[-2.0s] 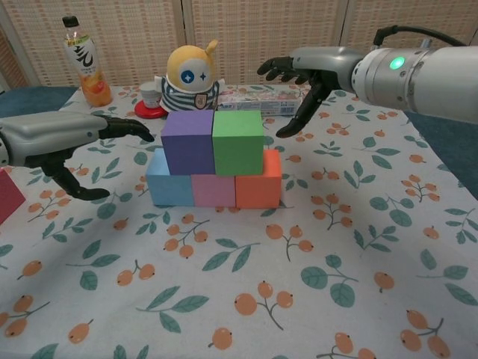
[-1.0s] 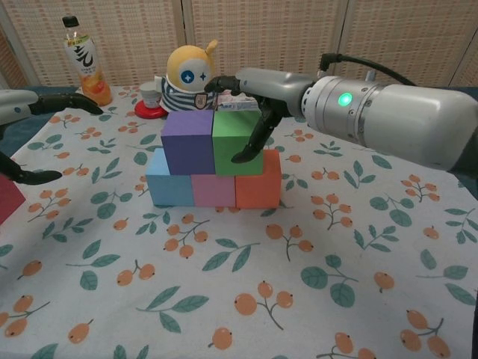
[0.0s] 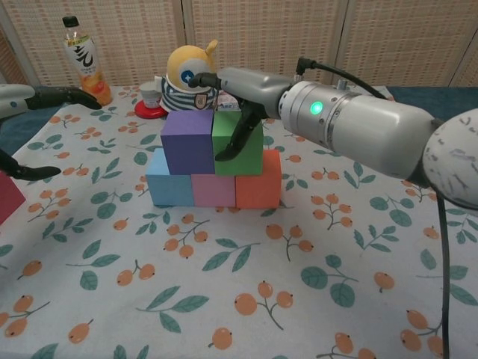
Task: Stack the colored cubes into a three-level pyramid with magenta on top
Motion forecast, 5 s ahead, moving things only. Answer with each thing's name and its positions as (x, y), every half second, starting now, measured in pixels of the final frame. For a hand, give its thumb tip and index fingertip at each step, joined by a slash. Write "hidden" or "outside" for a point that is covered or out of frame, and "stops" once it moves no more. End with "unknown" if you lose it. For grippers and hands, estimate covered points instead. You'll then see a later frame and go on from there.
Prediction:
magenta cube: (2, 196) (2, 196) (2, 196) (2, 196) (2, 196) (2, 196) (2, 185) (2, 157) (57, 59) (124, 62) (170, 88)
left robot hand: (59, 171)/(99, 106) (59, 172)/(101, 108) (52, 170)/(94, 106) (41, 167)/(82, 103) (9, 169)/(44, 112) (0, 179)/(29, 132) outside outside (47, 66)/(68, 13) (121, 66)/(143, 22) (173, 92)/(196, 52)
right robot hand: (217, 158)/(190, 85) (220, 159)/(195, 87) (223, 155)/(197, 81) (233, 147)/(206, 70) (297, 110)/(274, 28) (336, 103)/(317, 23) (371, 95)/(352, 12) (394, 83)/(376, 0) (441, 62)/(434, 0) outside outside

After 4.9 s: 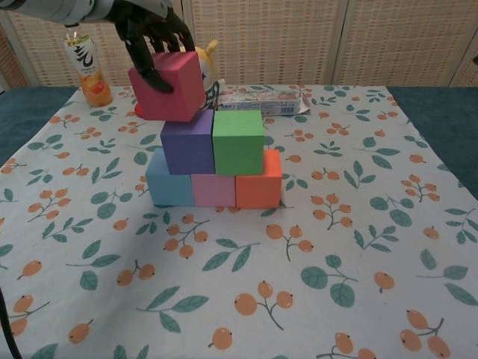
magenta cube: (168, 86) (177, 94) (184, 96) (184, 96) (185, 96) (191, 78) (199, 73) (206, 90) (206, 97) stops
left robot hand: (171, 90)/(192, 51) (180, 97)/(208, 54) (174, 94)/(212, 47) (159, 95)/(205, 51) (168, 97)/(210, 62) (178, 79)/(211, 42) (192, 75)/(218, 37) (202, 93)/(227, 55) (203, 99)/(227, 63) (206, 96)/(228, 59) (207, 98)/(231, 60)

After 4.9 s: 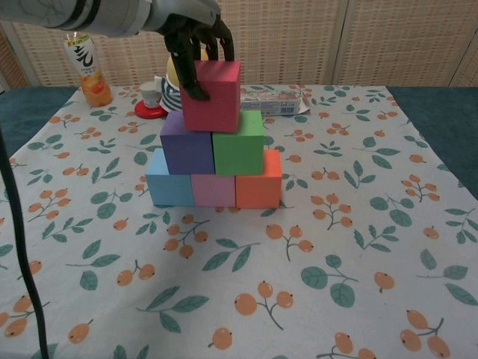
left robot hand: (208, 98)/(230, 61) (205, 100)/(232, 58) (206, 102)/(236, 50) (201, 101)/(233, 48) (163, 86)/(198, 24) (111, 109)/(148, 45) (126, 142)/(158, 82) (154, 149)/(181, 89) (109, 140)/(146, 78) (97, 145)/(140, 118) (103, 162)/(150, 145)
right robot hand: outside outside outside outside outside (406, 90)/(390, 15) (336, 119)/(327, 54) (300, 132)/(295, 70) (351, 164)/(322, 92) (347, 166)/(313, 131) (346, 144)/(301, 123)

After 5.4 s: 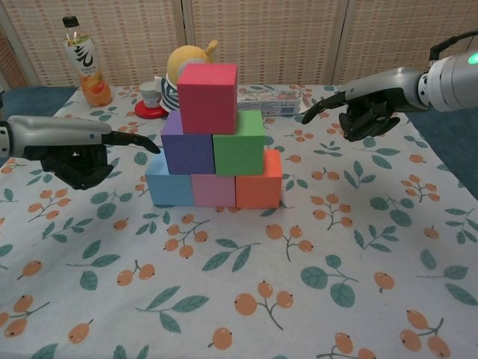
left robot hand: (112, 167)/(158, 152) (124, 174)/(166, 159) (127, 176)/(170, 161) (122, 175)/(166, 160) (117, 173)/(161, 158) (109, 172)/(154, 157) (97, 171)/(141, 155) (105, 171)/(149, 154) (122, 170)/(164, 155) (119, 171)/(161, 156) (96, 175)/(138, 158)
right robot hand: (346, 135)/(303, 122) (329, 155)/(287, 141) (320, 165)/(277, 149) (319, 169)/(276, 151) (325, 171)/(281, 152) (328, 168)/(284, 149) (344, 162)/(300, 143) (338, 178)/(292, 159) (325, 179)/(280, 160) (322, 181)/(276, 162) (351, 177)/(305, 157)

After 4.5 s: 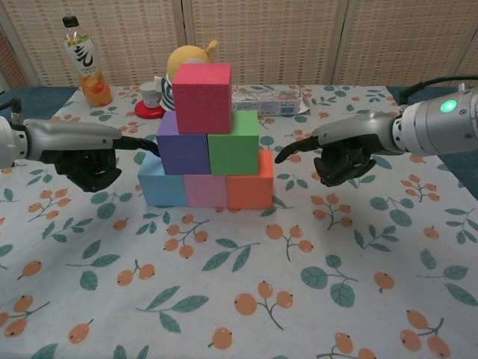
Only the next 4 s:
left robot hand: (119, 171)/(161, 156) (96, 175)/(138, 158) (81, 186)/(122, 169) (87, 203)/(128, 187) (99, 204)/(139, 188) (103, 202)/(142, 187) (71, 186)/(113, 166) outside outside
right robot hand: (322, 181)/(276, 162) (351, 177)/(305, 157) (363, 184)/(317, 165) (345, 202)/(301, 184) (329, 206)/(286, 188) (319, 208)/(277, 190) (346, 187)/(304, 168) (443, 128)/(420, 83) outside

